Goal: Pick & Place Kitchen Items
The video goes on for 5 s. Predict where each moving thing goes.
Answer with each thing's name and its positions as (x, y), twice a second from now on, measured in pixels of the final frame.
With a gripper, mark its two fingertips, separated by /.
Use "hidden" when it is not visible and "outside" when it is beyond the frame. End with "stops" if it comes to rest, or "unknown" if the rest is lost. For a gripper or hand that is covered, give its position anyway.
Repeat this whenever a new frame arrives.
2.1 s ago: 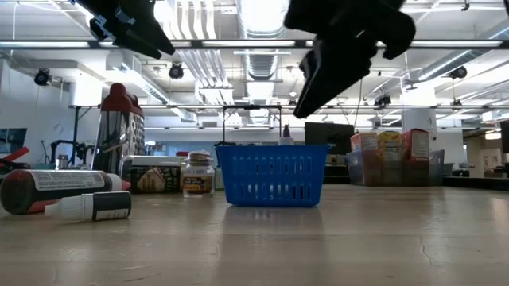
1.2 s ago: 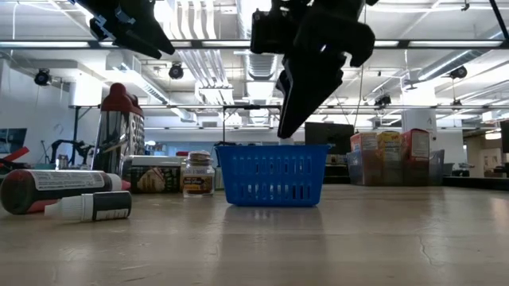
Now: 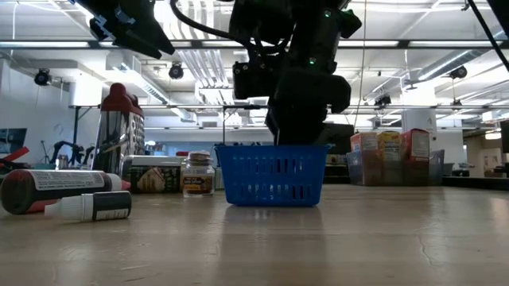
blue plastic basket: (273, 175) (273, 175) (274, 175) (278, 175) (283, 175) (284, 175) (281, 175) (281, 175) (283, 175) (286, 175) (284, 169)
robot's right gripper: (279, 177)/(277, 176) (283, 178)/(281, 178) (296, 181)/(292, 181) (299, 182)/(296, 182) (300, 184)/(297, 185) (296, 183)/(296, 183) (292, 182)/(289, 184) (297, 206)/(293, 206) (296, 200)/(294, 200) (289, 158)/(288, 160) (300, 38)/(297, 45)

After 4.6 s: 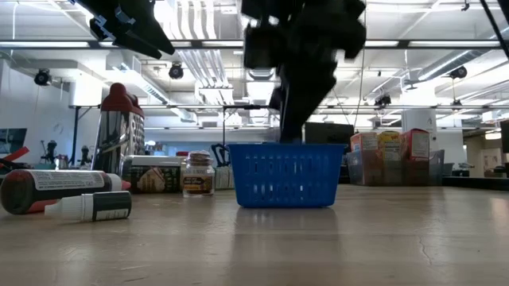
blue plastic basket: (286, 175) (283, 168) (280, 162) (274, 155) stops
black dropper bottle with white cap: hidden hidden (316, 83) (323, 154) (395, 193) (446, 195) (451, 202) (448, 202) stops
robot's right gripper: (288, 138)/(286, 141) (302, 8)/(297, 16) (329, 21)/(319, 32) (323, 163)/(314, 169) (397, 202)/(389, 206) (453, 204)/(446, 205) (461, 202)/(441, 205) (357, 128)/(350, 131) (305, 101)/(302, 98) (345, 129)/(341, 123) (303, 110)/(300, 98)

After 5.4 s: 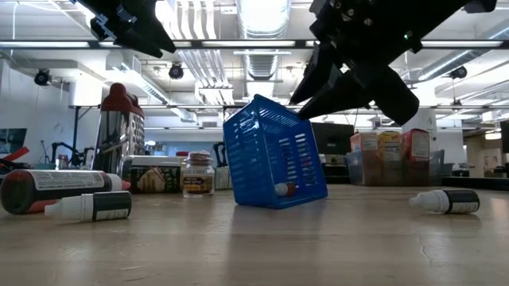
blue plastic basket: (274, 155) (272, 154) (285, 141) (303, 139) (306, 156) (302, 163) (298, 170) (295, 175) stops
orange dropper bottle with white cap: (285, 189) (283, 190) (309, 179) (334, 173) (332, 181) (331, 185) (331, 188) stops
robot's right gripper: (300, 116)/(294, 103) (282, 132)/(278, 122) (278, 119)/(277, 119) (290, 114)/(290, 114) (303, 170)/(303, 170) (293, 167)/(292, 167) (296, 148)/(294, 149) (322, 120)/(318, 122) (323, 130)/(314, 130) (321, 146)/(305, 145) (324, 176)/(314, 175)

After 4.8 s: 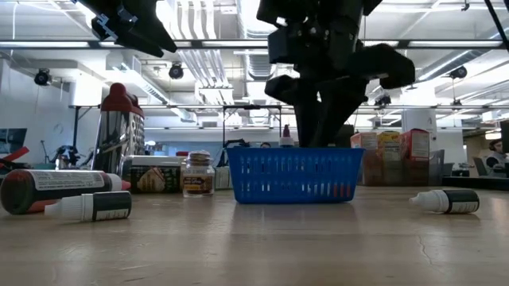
orange dropper bottle with white cap: (330, 191) (330, 191) (330, 191) (334, 191) (332, 191) (324, 190) (322, 190) (320, 190) (320, 190) (317, 183) (312, 165)
robot's right gripper: (320, 149)/(307, 148) (326, 177)/(315, 176) (303, 163)/(286, 159) (329, 155)/(307, 155) (312, 152)/(295, 155) (299, 155)/(292, 156) (322, 156)/(315, 159) (325, 167)/(316, 169) (318, 184)/(313, 184) (319, 195)/(316, 195) (311, 168)/(309, 168)

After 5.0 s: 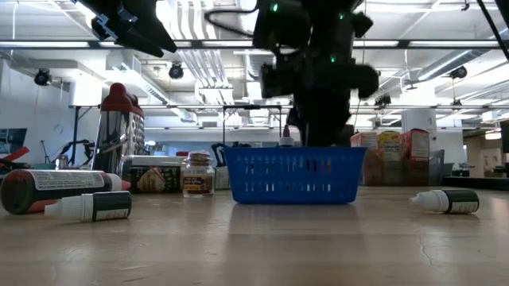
orange dropper bottle with white cap: (312, 165) (371, 106) (421, 174) (445, 193) (445, 193) (445, 193) (445, 193) (445, 193) (445, 193) (444, 190) (435, 164)
robot's right gripper: (311, 168)/(309, 168) (370, 110)/(366, 113) (417, 180)/(413, 180) (445, 203)/(440, 202) (454, 197)/(440, 196) (455, 169)/(444, 170) (434, 167)/(430, 168) (431, 186)/(426, 185) (440, 199)/(435, 197) (438, 202)/(434, 201) (427, 173)/(426, 174)

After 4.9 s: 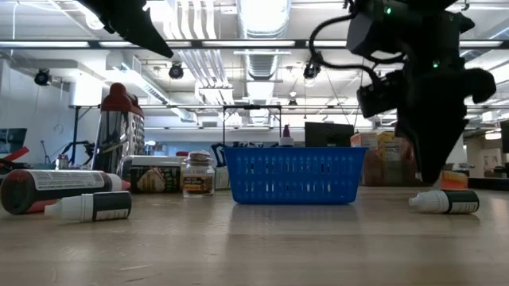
orange dropper bottle with white cap: (443, 180) (401, 101) (336, 10) (312, 2) hidden hidden (270, 0) hidden hidden hidden hidden
robot's left gripper: (165, 48)/(172, 52) (164, 51)/(177, 47) (166, 64)/(184, 61) (204, 69)/(223, 66) (272, 28)/(280, 12) (281, 6)/outside (281, 6)/outside (280, 7)/outside (281, 5)/outside stops
robot's right gripper: (428, 182)/(427, 183) (393, 106)/(392, 108) outside/(325, 4) outside outside outside outside outside outside outside outside

